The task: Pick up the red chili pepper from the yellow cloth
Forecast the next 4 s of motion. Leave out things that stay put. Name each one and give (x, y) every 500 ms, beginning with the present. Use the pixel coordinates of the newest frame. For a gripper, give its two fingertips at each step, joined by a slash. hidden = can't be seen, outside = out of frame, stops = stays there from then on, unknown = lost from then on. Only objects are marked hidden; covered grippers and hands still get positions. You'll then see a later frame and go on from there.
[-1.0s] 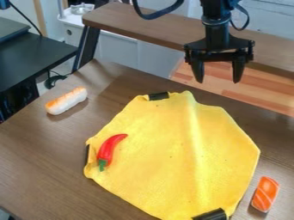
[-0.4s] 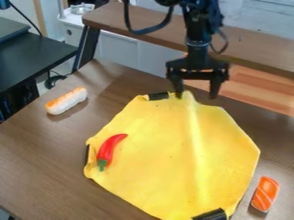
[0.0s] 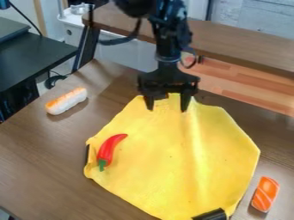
red chili pepper: (108, 149) (108, 149) (108, 149) (108, 149) (110, 149) (116, 149) (118, 128) (115, 110) (95, 104)
black robot gripper: (151, 110)/(183, 112) (122, 123)/(153, 125) (113, 130)/(143, 133) (105, 141)/(134, 146) (102, 147)/(128, 152) (107, 148)/(126, 152) (109, 128)/(127, 131) (107, 112)/(123, 115) (88, 105)/(104, 108)

